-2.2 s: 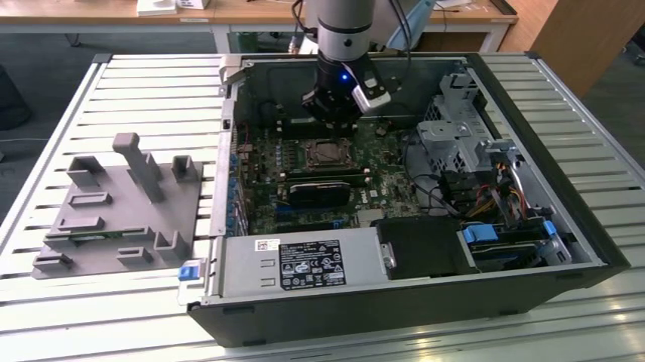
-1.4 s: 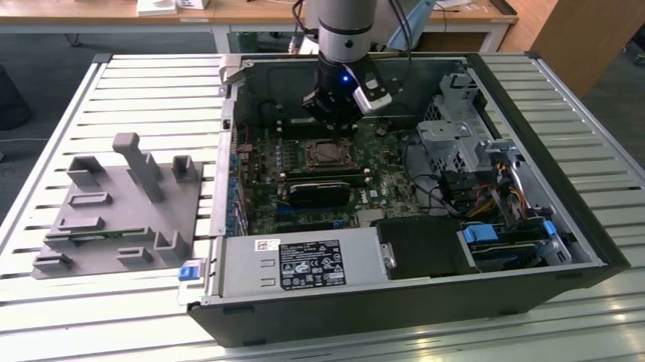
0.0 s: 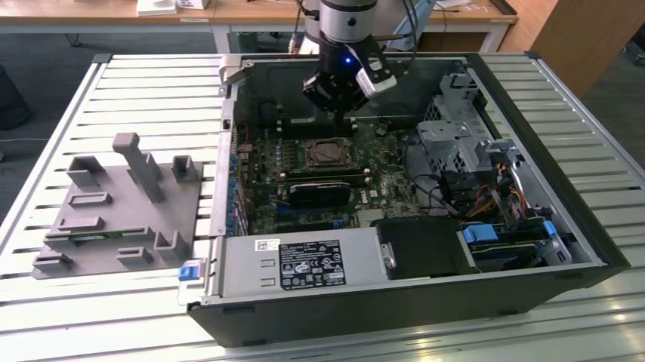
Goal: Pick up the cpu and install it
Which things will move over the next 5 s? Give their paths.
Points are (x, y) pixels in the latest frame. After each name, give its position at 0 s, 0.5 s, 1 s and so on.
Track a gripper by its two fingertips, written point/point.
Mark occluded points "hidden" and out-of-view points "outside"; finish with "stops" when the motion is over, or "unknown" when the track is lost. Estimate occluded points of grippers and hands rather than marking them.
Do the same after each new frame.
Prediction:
gripper: (337, 130)/(337, 130) (338, 133)/(337, 133) (339, 136)/(338, 136) (340, 141)/(339, 141) (341, 147)/(341, 147) (342, 152)/(342, 152) (343, 155)/(342, 155) (341, 153)/(341, 153) (342, 157)/(341, 157) (338, 161)/(337, 161) (332, 162)/(332, 162)

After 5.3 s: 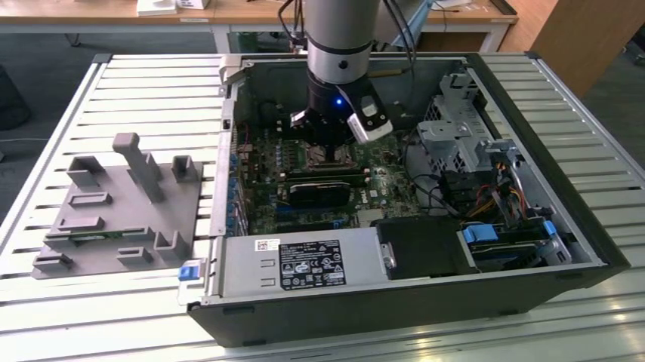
gripper: (330, 163)/(330, 163) (326, 164)/(326, 164) (324, 168)/(324, 168) (323, 169)/(323, 169) (321, 170)/(321, 170) (318, 168)/(318, 168) (315, 171)/(315, 171) (313, 172)/(312, 172) stops

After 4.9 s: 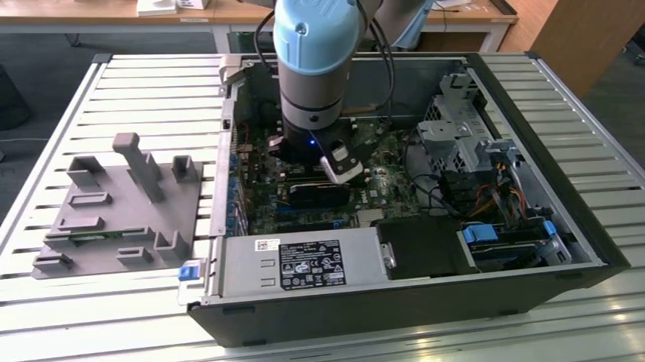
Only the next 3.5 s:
gripper: (309, 174)/(308, 174) (308, 172)/(307, 172) (306, 171)/(306, 171) (305, 170)/(305, 170) (304, 170)/(304, 170) (304, 164)/(304, 164) (304, 161)/(304, 161) (304, 154)/(304, 154)

